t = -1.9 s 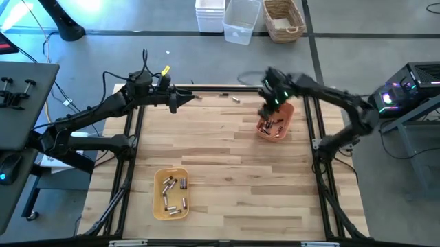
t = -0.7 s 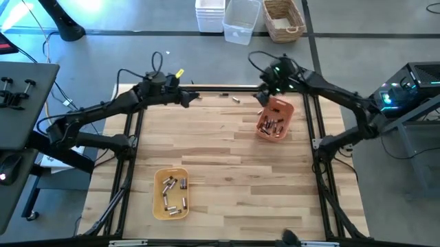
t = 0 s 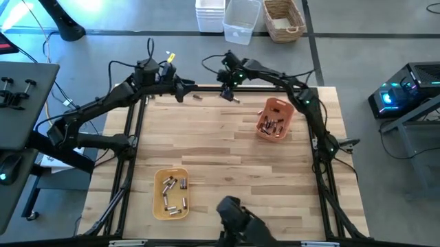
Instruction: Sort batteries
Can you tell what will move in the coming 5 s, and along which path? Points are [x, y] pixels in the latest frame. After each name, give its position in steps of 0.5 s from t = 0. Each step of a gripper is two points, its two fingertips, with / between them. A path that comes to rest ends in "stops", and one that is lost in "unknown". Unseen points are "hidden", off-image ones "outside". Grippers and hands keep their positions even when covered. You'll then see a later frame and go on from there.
black battery: [223, 95] [223, 95] hidden hidden hidden hidden [224, 94] [229, 93] [245, 104] [260, 114] [268, 123]
robot's left gripper: [195, 83]/[197, 86] [194, 83]/[197, 86] [194, 84]/[197, 87] [193, 86]/[196, 89] [193, 86]/[196, 88] [193, 86]/[196, 88] [193, 86]/[196, 88] [188, 78]/[191, 81] [190, 80]/[192, 83] [190, 79]/[192, 83] [209, 85]/[211, 89]
robot's right gripper: [220, 95]/[222, 87] [223, 98]/[225, 91] [217, 93]/[219, 87] [222, 103]/[224, 97] [218, 97]/[220, 91] [225, 102]/[227, 96] [226, 101]/[226, 100] [223, 89]/[223, 88] [235, 88]/[236, 88] [260, 103]/[261, 102] [274, 121]/[276, 121]

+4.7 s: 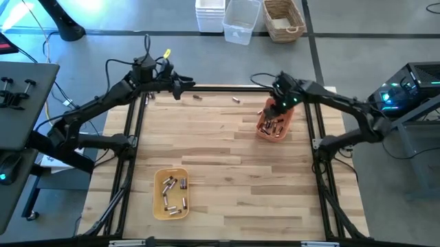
black battery: [267, 119] [270, 125] [272, 132] stops
robot's left gripper: [193, 80]/[195, 83] [221, 85]/[223, 90] [233, 85]/[235, 91] [238, 95]/[237, 100] [235, 96]/[235, 100] [239, 91]/[238, 95] [232, 98]/[232, 99] [224, 76]/[224, 76] [204, 93]/[204, 93] [195, 114]/[195, 114] [180, 122]/[180, 122]
robot's right gripper: [268, 114]/[269, 114] [273, 123]/[278, 119] [272, 102]/[278, 97] [270, 104]/[276, 99] [269, 104]/[275, 100] [268, 103]/[274, 99] [267, 101]/[273, 97] [251, 92]/[255, 91] [238, 90]/[242, 86] [238, 98]/[243, 92] [242, 100]/[242, 100]

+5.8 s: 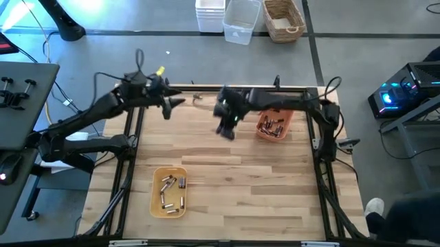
yellow basket: [168, 192] [168, 192] [168, 192] [168, 192] [168, 192] [168, 192] [168, 192] [168, 191] [171, 175] [175, 152] [177, 144]
silver battery: hidden hidden hidden [179, 183] [172, 203] [172, 204] [173, 204] [173, 204] [176, 187] [180, 160] [181, 147]
robot's left gripper: [182, 93]/[185, 100] [167, 90]/[168, 95] [165, 90]/[166, 95] [165, 90]/[166, 95] [164, 94]/[165, 100] [166, 141]/[166, 146] [177, 177]/[180, 185] [175, 180]/[181, 181] [176, 157]/[176, 157] [181, 129]/[181, 129] [186, 122]/[186, 122]
robot's right gripper: [218, 130]/[218, 130] [198, 161]/[198, 161] [183, 178]/[183, 178] [181, 182]/[181, 179] [186, 163]/[185, 157] [240, 139]/[240, 139] [260, 148]/[260, 148] [255, 131]/[255, 131] [256, 123]/[256, 123] [249, 112]/[249, 112] [253, 106]/[254, 105]

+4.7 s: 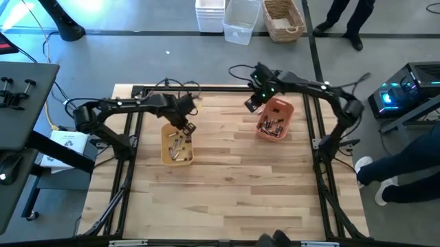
silver battery: [261, 112] [261, 112] hidden hidden [261, 112] hidden hidden hidden hidden [180, 143] [183, 149]
robot's left gripper: [184, 126]/[184, 126] [191, 117]/[191, 117] [197, 112]/[197, 112] [198, 111]/[198, 111] [199, 113]/[199, 113] [202, 107]/[202, 107] [192, 86]/[192, 86] [180, 79]/[180, 79] [176, 81]/[176, 81] [178, 83]/[178, 83] [176, 80]/[176, 80]
robot's right gripper: [250, 105]/[250, 105] [253, 105]/[256, 102] [263, 108]/[263, 108] [268, 110]/[268, 110] [261, 113]/[262, 107] [261, 115]/[260, 110] [260, 112]/[260, 112] [224, 105]/[224, 105] [185, 140]/[185, 140] [179, 145]/[180, 144] [178, 134]/[181, 126]

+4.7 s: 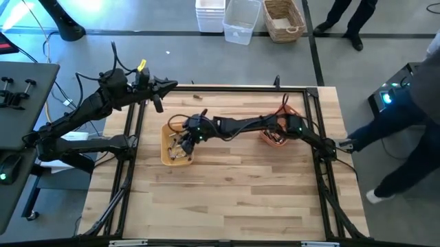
orange basket: [281, 126] [281, 126] [281, 126] [281, 126] [281, 126] [281, 126] [281, 126] [281, 126] [277, 126] [256, 127] [243, 127]
black battery: [274, 138] [274, 138] [274, 138] [274, 138] [274, 138] [274, 138] [274, 138] [274, 138] [270, 138] [248, 139] [234, 140]
silver battery: [180, 143] [184, 154] stops
black and copper battery: [197, 97] hidden [197, 97] [197, 97] hidden hidden hidden hidden [211, 88] [209, 85] [221, 102]
robot's left gripper: [177, 82]/[177, 82] [172, 80]/[172, 80] [189, 94]/[189, 94] [196, 91]/[197, 92] [196, 95]/[197, 101] [196, 95]/[197, 101] [198, 100]/[198, 101] [216, 83]/[216, 83] [210, 92]/[210, 92] [207, 86]/[207, 87] [217, 99]/[217, 100]
robot's right gripper: [178, 144]/[181, 140] [190, 119]/[193, 111] [228, 121]/[231, 115] [242, 119]/[244, 114] [237, 114]/[240, 109] [236, 112]/[239, 107] [240, 105]/[243, 100] [271, 125]/[274, 124] [262, 131]/[262, 131] [227, 132]/[227, 132] [254, 110]/[254, 110]

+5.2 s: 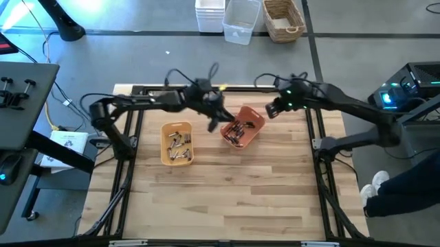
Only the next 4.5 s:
black and copper battery: [234, 119] [239, 138] [243, 137] stops
robot's left gripper: [232, 117]/[232, 118] [240, 120]/[241, 126] [177, 78]/[184, 82] [155, 83]/[163, 83] [156, 91]/[163, 90] [151, 97]/[158, 94] [153, 96]/[159, 93] [153, 93]/[157, 91] [155, 96]/[160, 95] [158, 96]/[162, 95]
robot's right gripper: [270, 104]/[270, 104] [265, 113]/[265, 113] [263, 110]/[263, 110] [252, 107]/[252, 107] [254, 100]/[254, 100] [248, 93]/[248, 93] [244, 98]/[244, 98] stops

